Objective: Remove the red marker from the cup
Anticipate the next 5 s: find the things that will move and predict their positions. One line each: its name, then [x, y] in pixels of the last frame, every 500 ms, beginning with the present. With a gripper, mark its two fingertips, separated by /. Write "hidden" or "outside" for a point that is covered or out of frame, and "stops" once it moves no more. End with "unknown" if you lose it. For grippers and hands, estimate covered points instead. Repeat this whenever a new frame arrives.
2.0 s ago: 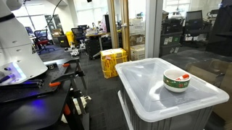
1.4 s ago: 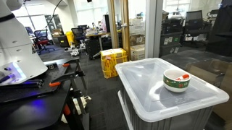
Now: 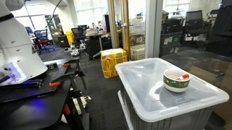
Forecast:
gripper: outside outside outside outside outside outside [183, 8]/[167, 10] [188, 30]/[171, 27] [185, 36]/[170, 32] [184, 39]/[169, 35] [185, 51]/[171, 45]

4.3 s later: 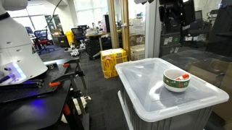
gripper: [185, 36]/[170, 32] [184, 46]/[170, 40] [187, 57]/[173, 50] [185, 64]/[173, 56] [182, 66]/[171, 58] [182, 71]/[172, 62] [183, 75]/[173, 66] [184, 78]/[174, 70] [186, 79]/[176, 71] [185, 81]/[178, 74] [182, 80]/[179, 78]

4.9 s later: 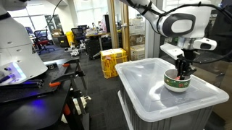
red and white marker: [179, 78] [178, 76] [177, 74] [175, 70] [171, 63] [166, 58] [161, 56] [155, 55] [150, 56] [147, 56] [147, 58]
gripper: [182, 80]/[179, 78] [181, 79]/[179, 77] [182, 75]/[180, 73] [180, 70]/[178, 69] [175, 62]/[173, 62] [172, 54]/[169, 54] [166, 51]/[164, 51] [159, 52]/[156, 53] [155, 53]/[152, 53] [149, 55]/[147, 55] [150, 57]/[147, 57]

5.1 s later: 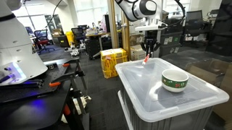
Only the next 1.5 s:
red and white marker: [147, 58] [150, 73] stops
gripper: [150, 57]/[147, 57] [154, 59]/[146, 58] [159, 54]/[147, 53] [162, 48]/[151, 48]

